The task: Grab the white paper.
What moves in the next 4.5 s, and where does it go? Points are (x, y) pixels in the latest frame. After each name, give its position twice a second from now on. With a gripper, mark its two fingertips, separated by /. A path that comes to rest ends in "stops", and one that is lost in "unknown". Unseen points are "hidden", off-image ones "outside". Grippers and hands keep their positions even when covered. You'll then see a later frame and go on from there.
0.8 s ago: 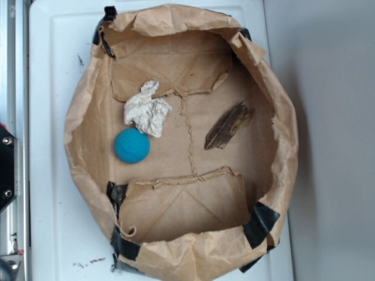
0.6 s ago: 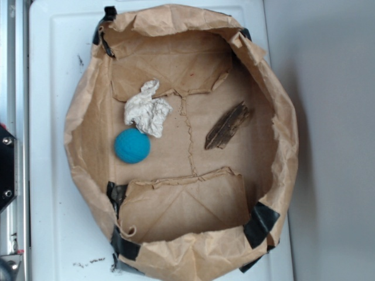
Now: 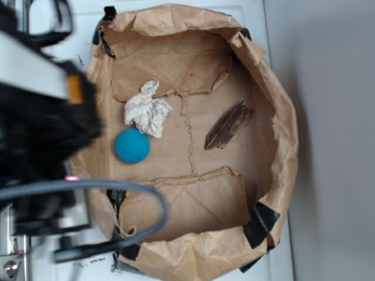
crumpled white paper: (148, 111) hidden hidden hidden (148, 111) hidden hidden (134, 116) (151, 116) (173, 126)
blue ball: (132, 146) (132, 146) (132, 146) (132, 146) (132, 146) (133, 147) (124, 150) (118, 153) (121, 150) (132, 138)
robot's right gripper: (65, 104)/(76, 186) (142, 87)/(174, 152) (155, 82)/(187, 141) (162, 72)/(192, 117) (140, 66)/(168, 109) (138, 92)/(160, 136) (136, 98)/(159, 139) (125, 106)/(143, 141) (146, 102)/(161, 134) (175, 117)/(185, 158)

